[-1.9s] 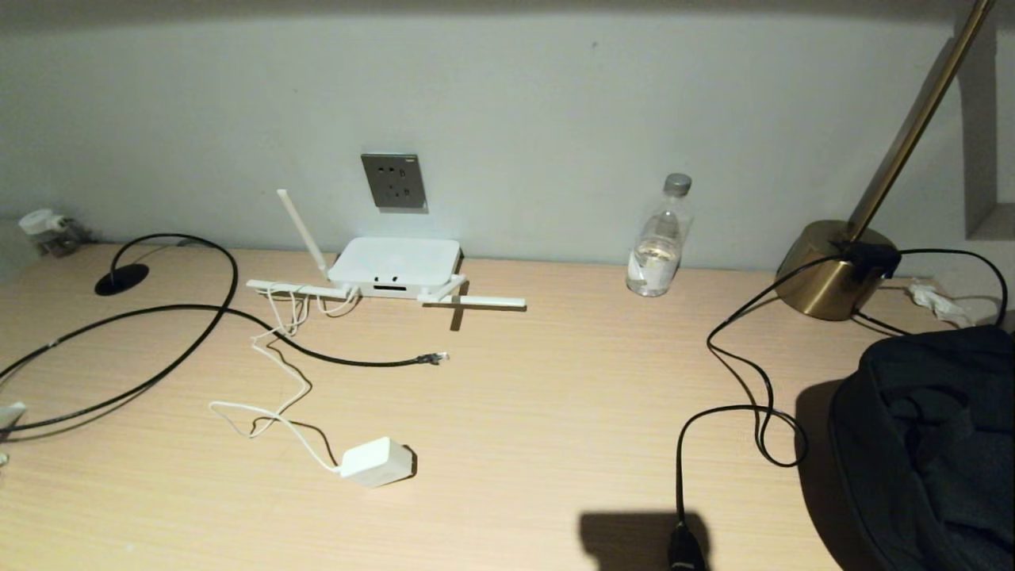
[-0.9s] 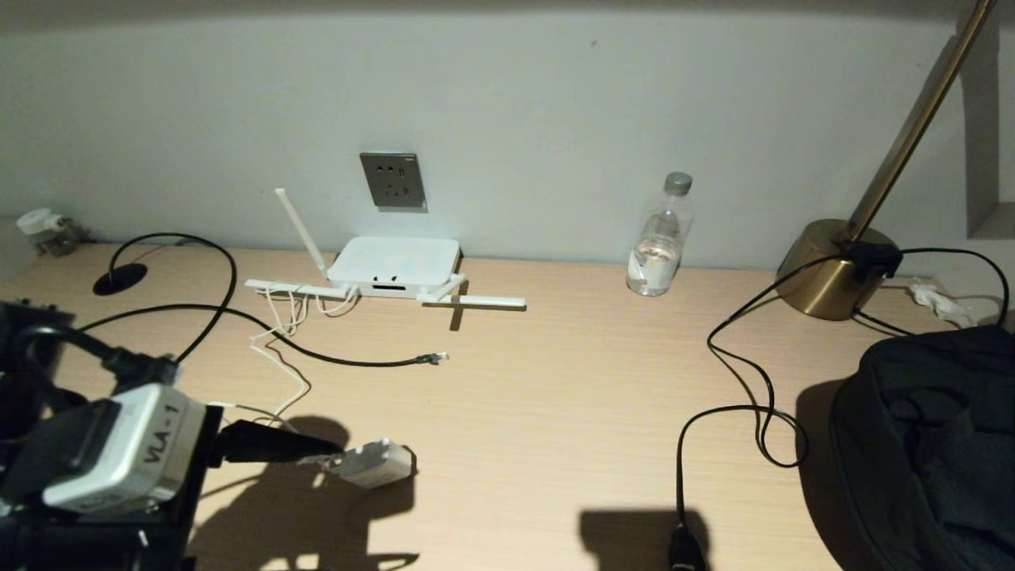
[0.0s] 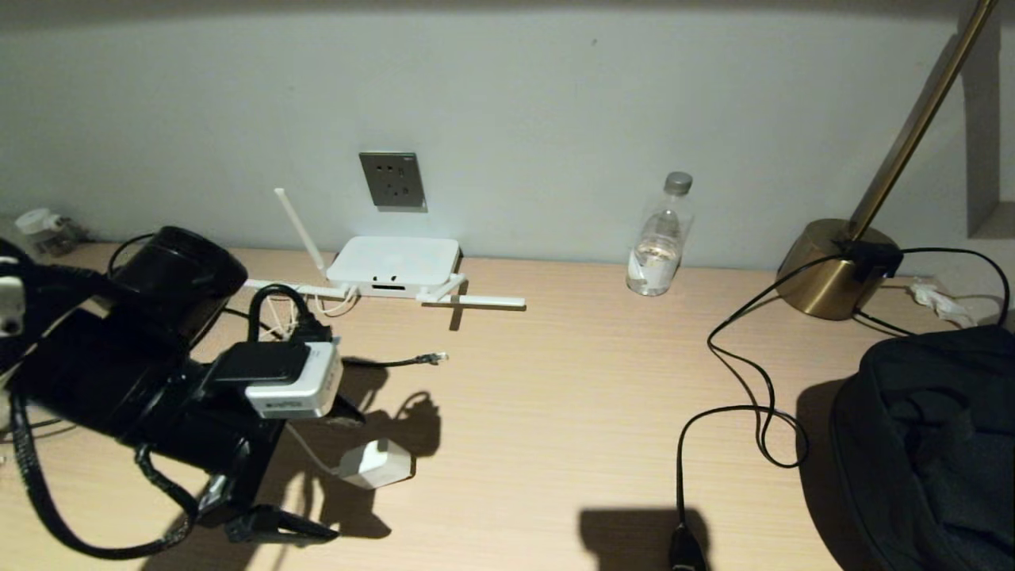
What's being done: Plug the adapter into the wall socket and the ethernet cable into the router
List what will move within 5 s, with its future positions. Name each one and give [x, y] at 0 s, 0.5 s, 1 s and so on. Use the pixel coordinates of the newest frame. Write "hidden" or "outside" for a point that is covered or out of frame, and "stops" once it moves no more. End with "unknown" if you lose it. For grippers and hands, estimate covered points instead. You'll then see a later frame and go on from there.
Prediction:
white power adapter: [376, 462] [376, 462] [376, 462] [376, 462] [376, 462] [376, 461] [377, 458] [374, 445] [355, 397] [322, 298] [288, 199]
robot's left gripper: [323, 457] [343, 446] [355, 441] [356, 442] [362, 443] [370, 433] [373, 435] [371, 438] [353, 380] [297, 254] [272, 191]

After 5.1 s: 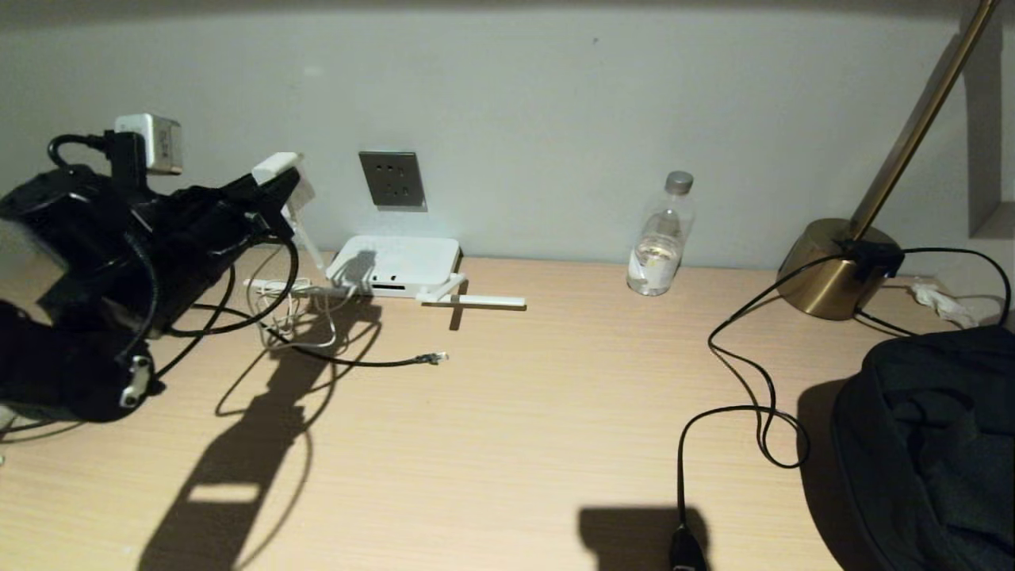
white power adapter: [284, 186] [357, 190] [373, 212] [362, 207] [367, 201] [370, 198] stops
robot's left gripper: [274, 183] [358, 189] [369, 206] [361, 203] [366, 199] [369, 193] stops

